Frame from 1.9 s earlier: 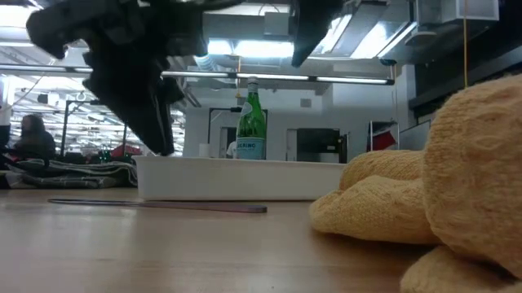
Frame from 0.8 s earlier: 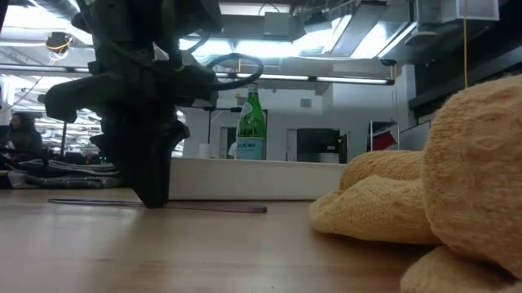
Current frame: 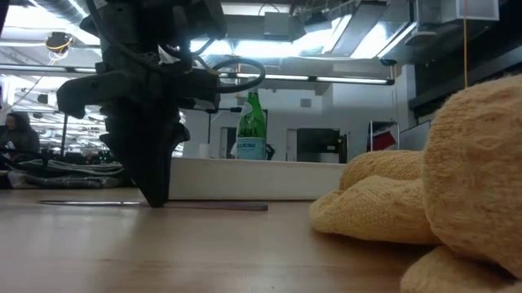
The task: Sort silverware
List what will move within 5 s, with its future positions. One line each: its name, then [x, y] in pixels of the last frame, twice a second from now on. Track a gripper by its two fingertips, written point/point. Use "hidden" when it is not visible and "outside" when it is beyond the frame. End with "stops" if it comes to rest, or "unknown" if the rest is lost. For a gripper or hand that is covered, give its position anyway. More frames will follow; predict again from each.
iridescent metal table knife: [154, 205] [148, 207] [149, 208] [170, 209] [170, 209] [175, 210] [177, 210] [177, 210] [175, 210] [177, 211] [187, 211]
robot's left gripper: [155, 212]/[152, 212] [147, 210]/[144, 210] [146, 209]/[143, 209] [177, 197]/[174, 198] [162, 203]/[158, 203] [166, 213]/[153, 218] [160, 230]/[154, 233] [164, 222]/[162, 223] [169, 222]/[168, 222] [181, 218]/[181, 218] [196, 213]/[195, 213]
robot's right gripper: outside [338, 46]/[339, 53] [305, 105]/[306, 117] [294, 132]/[296, 142] [278, 161]/[280, 170] [279, 176]/[281, 183] [278, 175]/[281, 183] [286, 175]/[287, 185] [289, 184]/[289, 189] [297, 193]/[296, 195] [305, 198]/[301, 198]

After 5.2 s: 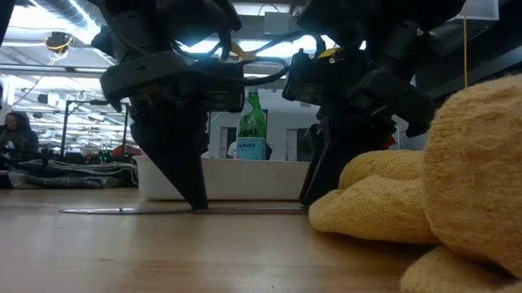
iridescent metal table knife: [193, 211] [215, 208] [214, 208] [215, 207] [217, 206] [222, 206] stops
robot's left gripper: [204, 211]/[204, 211] [210, 199]/[210, 199] [213, 188]/[213, 188] [210, 184]/[210, 184] [201, 178]/[201, 178] [189, 173]/[189, 173] [188, 173]/[188, 173] [150, 182]/[150, 182] [138, 182]/[138, 182] [120, 184]/[120, 184] [58, 159]/[57, 159]
robot's right gripper: [308, 200]/[302, 199] [309, 202]/[305, 201] [318, 224]/[313, 221] [315, 225]/[312, 223] [303, 219]/[302, 218] [302, 184]/[302, 185] [308, 163]/[308, 166] [297, 144]/[297, 153] [292, 176]/[293, 180] [287, 207]/[289, 208] [293, 215]/[294, 214]

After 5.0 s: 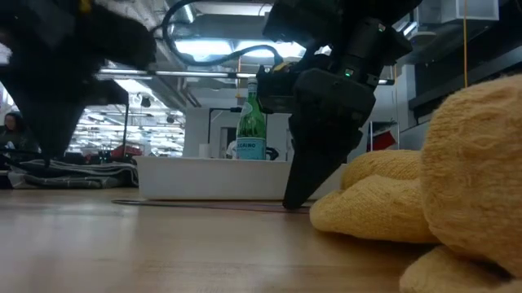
robot's left gripper: [58, 159]/[57, 159] [68, 130]/[68, 130] [51, 127]/[51, 126] [49, 117]/[49, 117] [50, 118]/[50, 117] [50, 118]/[50, 118] [53, 118]/[53, 118] [58, 118]/[57, 118] [66, 118]/[66, 118] stops
robot's right gripper: [293, 215]/[294, 214] [294, 218]/[296, 217] [297, 219]/[298, 218] [296, 219]/[298, 219] [297, 212]/[298, 213] [300, 209]/[302, 211] [293, 189]/[295, 191] [303, 188]/[305, 192] [308, 195]/[311, 198] [305, 208]/[306, 204] [309, 218]/[309, 215]

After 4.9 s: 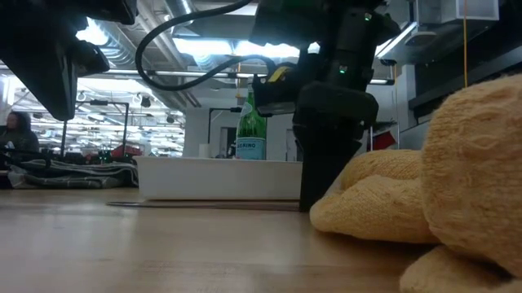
robot's left gripper: [69, 119]/[69, 118] [71, 118]/[71, 118] [74, 118]/[74, 118] [76, 117]/[75, 116] [129, 96]/[128, 96] [183, 141]/[183, 141] [175, 141]/[175, 141] [116, 102]/[116, 102] [67, 118]/[67, 118] [142, 135]/[141, 130] [175, 131]/[169, 126]
robot's right gripper: [309, 218]/[308, 214] [311, 219]/[311, 218] [306, 208]/[306, 207] [296, 194]/[296, 195] stops

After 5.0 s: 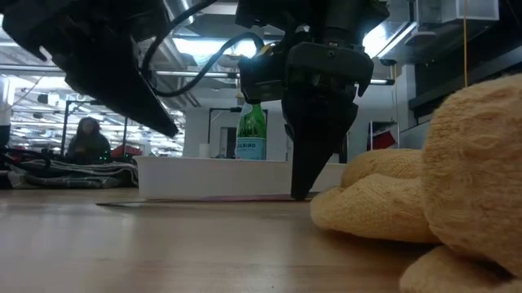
iridescent metal table knife: [212, 200] [212, 200] [212, 200] [212, 200] [213, 200] [210, 200] [209, 200] [210, 199] [225, 176] [256, 122] [281, 78]
robot's left gripper: [175, 131]/[169, 126] [198, 167]/[191, 171] [222, 188]/[220, 195] [229, 195]/[227, 200] [227, 207]/[224, 213] [220, 215]/[219, 217] [223, 213]/[222, 214] [226, 210]/[225, 211] [244, 192]/[244, 193] [289, 146]/[291, 145] [295, 72]/[297, 69]
robot's right gripper: [296, 190]/[296, 191] [296, 190]/[296, 191] [296, 190]/[296, 191] [296, 190]/[296, 191] [296, 190]/[296, 191] [296, 191]/[296, 192] [296, 191]/[297, 192] [306, 178]/[306, 182] [305, 104]/[307, 111] [327, 55]/[328, 65] outside/[378, 2]

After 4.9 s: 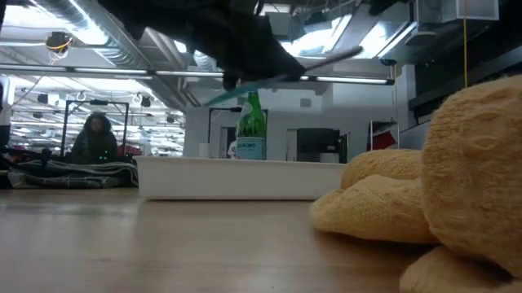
robot's left gripper: [303, 80]/[305, 77] [256, 106]/[258, 106] [239, 147]/[241, 147] [234, 176]/[235, 176] [230, 179]/[233, 181] [213, 98]/[215, 96] [156, 81]/[156, 74] [158, 75]/[156, 68] [145, 75]/[142, 70] [144, 86]/[142, 81] [144, 89]/[142, 84]
robot's right gripper: outside/[369, 13] outside/[406, 11] [422, 32]/[412, 50] [437, 48]/[426, 66] [433, 64]/[424, 81] [432, 70]/[423, 86] [436, 91]/[428, 104] stops

